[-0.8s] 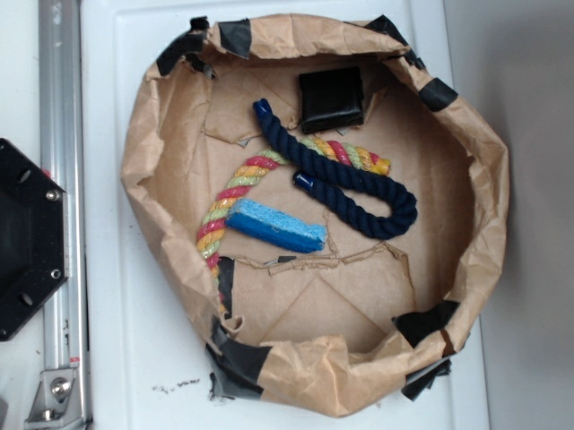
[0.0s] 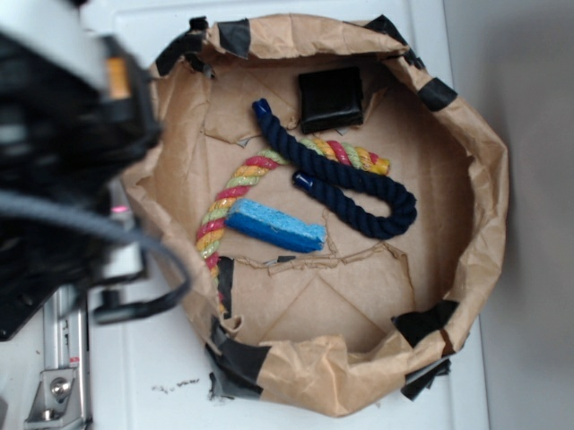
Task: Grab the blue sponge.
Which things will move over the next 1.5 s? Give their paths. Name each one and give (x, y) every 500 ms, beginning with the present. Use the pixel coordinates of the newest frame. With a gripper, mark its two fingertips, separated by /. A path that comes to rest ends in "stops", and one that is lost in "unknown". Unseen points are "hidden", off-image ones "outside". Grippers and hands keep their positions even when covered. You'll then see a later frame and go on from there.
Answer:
black robot gripper: (126, 148)/(112, 246) (260, 155)/(238, 239) (290, 172)/(269, 245) (287, 194)/(276, 237)

